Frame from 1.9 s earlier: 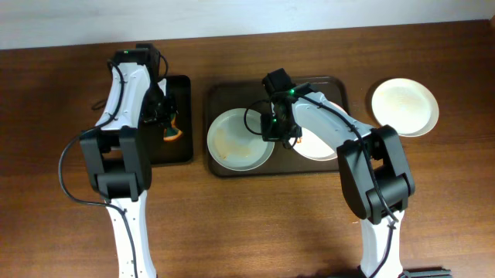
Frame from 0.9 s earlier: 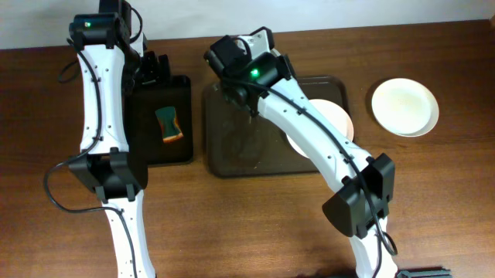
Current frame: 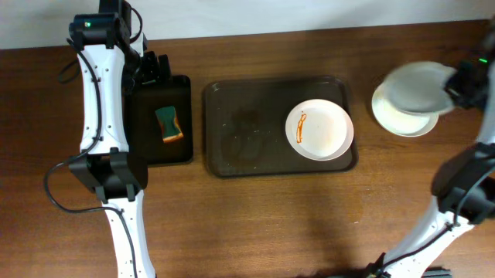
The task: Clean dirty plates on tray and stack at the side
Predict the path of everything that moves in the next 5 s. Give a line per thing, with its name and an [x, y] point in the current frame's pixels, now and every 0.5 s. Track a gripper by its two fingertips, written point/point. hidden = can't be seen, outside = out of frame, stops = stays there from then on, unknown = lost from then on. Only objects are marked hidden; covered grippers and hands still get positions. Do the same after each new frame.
pale green plate: [418, 88] [407, 103] stops
pinkish white plate: [319, 130] [319, 130] [319, 130] [278, 130] [268, 130] stops
robot's left gripper: [134, 92]/[170, 82] [134, 92]/[170, 82] [134, 92]/[170, 82] [134, 92]/[170, 82] [134, 92]/[170, 82] [134, 92]/[170, 82] [161, 132]/[180, 128] [152, 127]/[183, 120] [156, 132]/[187, 125] [154, 131]/[186, 125] [175, 131]/[175, 131]
robot's right gripper: [459, 105]/[459, 105] [396, 108]/[417, 129] [335, 139]/[352, 151] [298, 146]/[309, 147] [296, 132]/[306, 134] [300, 126]/[300, 126] stops

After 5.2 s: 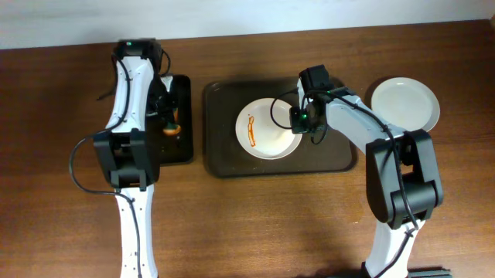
green and orange sponge: [171, 120] [159, 95] [149, 81] [145, 70] [185, 93] [226, 117] [250, 132] [252, 132] [249, 132] [245, 125] [248, 117]
pinkish white plate: [269, 129] [269, 129] [269, 129] [268, 129] [261, 129] [255, 130] stops
robot's left gripper: [174, 126]/[174, 126] [160, 95]/[160, 95] [143, 65]/[143, 65] [146, 74]/[146, 74] [218, 92]/[218, 92] [251, 128]/[251, 128] [236, 129]/[254, 128] [246, 132]/[251, 131] [256, 131]/[256, 131] [226, 119]/[226, 119] [254, 117]/[254, 117]
robot's right gripper: [300, 125]/[300, 125] [300, 125]/[300, 125] [299, 124]/[300, 124] [299, 124]/[300, 124] [285, 127]/[285, 127] stops

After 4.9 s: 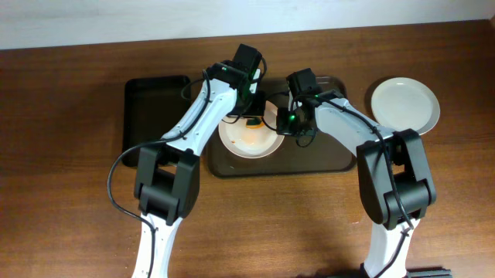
green and orange sponge: [254, 117] [226, 118] [199, 120] [172, 122] [175, 119] [183, 117] [184, 117] [181, 120] [180, 121] stops
pinkish white plate: [251, 128] [251, 128] [250, 129] [250, 129] [251, 129] [251, 129] [251, 129] [251, 129] [251, 129] [251, 129] [278, 119]
robot's left gripper: [252, 114]/[252, 114] [220, 114]/[220, 114] [146, 103]/[146, 103] [155, 123]/[180, 115] [170, 123]/[170, 123] [180, 115]/[180, 115] [183, 110]/[183, 110] [179, 109]/[179, 109] [181, 120]/[181, 120] [180, 127]/[180, 127] [143, 79]/[182, 74]

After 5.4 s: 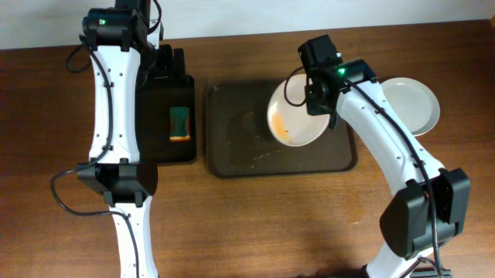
green and orange sponge: [179, 124] [179, 124] [179, 124] [179, 124] [179, 124] [179, 123] [171, 103] [172, 130] [171, 130] [166, 107] [168, 99]
pinkish white plate: [299, 110] [294, 94] [286, 105] [266, 121] [258, 127] stops
robot's left gripper: [142, 79]/[181, 74] [142, 79]/[181, 74] [142, 79]/[181, 74] [146, 79]/[185, 74] [161, 117]/[187, 112] [177, 132]/[184, 131] [171, 104]/[171, 104] [157, 135]/[188, 128] [171, 126]/[175, 125] [171, 134]/[171, 134] [176, 115]/[176, 115]
robot's right gripper: [333, 101]/[333, 101] [317, 79]/[317, 79] [320, 110]/[320, 110] [289, 133]/[289, 133] stops

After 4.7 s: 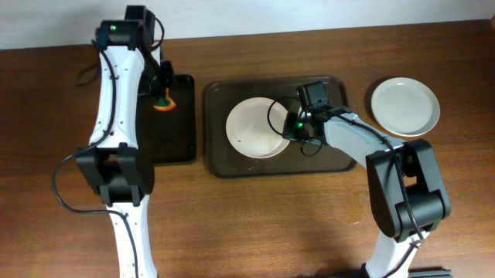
green and orange sponge: [164, 98] [171, 99] [219, 109] [252, 111] [244, 114] [205, 110] [168, 109] [169, 123] stops
pinkish white plate: [258, 127] [258, 127] [261, 120] [260, 112] [262, 112] [260, 114] [258, 115] [268, 110] [298, 96] [352, 91] [419, 107]
robot's left gripper: [163, 98]/[163, 98] [173, 103]/[173, 103] [218, 112]/[218, 112] [253, 110]/[253, 110] [249, 120]/[249, 120] [216, 83]/[216, 83] [171, 118]/[171, 118] [147, 116]/[181, 111] [145, 105]/[179, 100] stops
robot's right gripper: [290, 132]/[291, 132] [290, 132]/[291, 132] [290, 132]/[291, 132] [284, 131]/[285, 131] [288, 130]/[288, 130] [286, 130]/[286, 130] [286, 130]/[286, 130] [286, 129]/[286, 130] [348, 88]/[348, 87] [359, 81]/[359, 81] [441, 130]/[441, 131]

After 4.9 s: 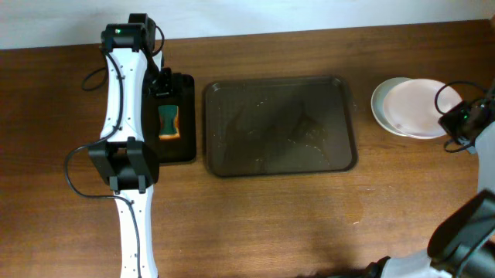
pinkish white plate: [422, 108] [406, 105] stops
robot's left gripper: [145, 105]/[179, 100] [145, 105]/[179, 100] [145, 105]/[179, 100] [145, 105]/[179, 100] [145, 105]/[179, 100] [145, 105]/[179, 100] [145, 105]/[179, 100] [145, 105]/[179, 100] [149, 104]/[183, 100] [123, 100]/[171, 97] [116, 174]/[160, 167]
robot's right gripper: [453, 127]/[453, 127] [455, 102]/[483, 135] [389, 163]/[412, 194] [373, 142]/[400, 164] [345, 168]/[381, 169] [343, 163]/[383, 157] [339, 169]/[378, 162] stops

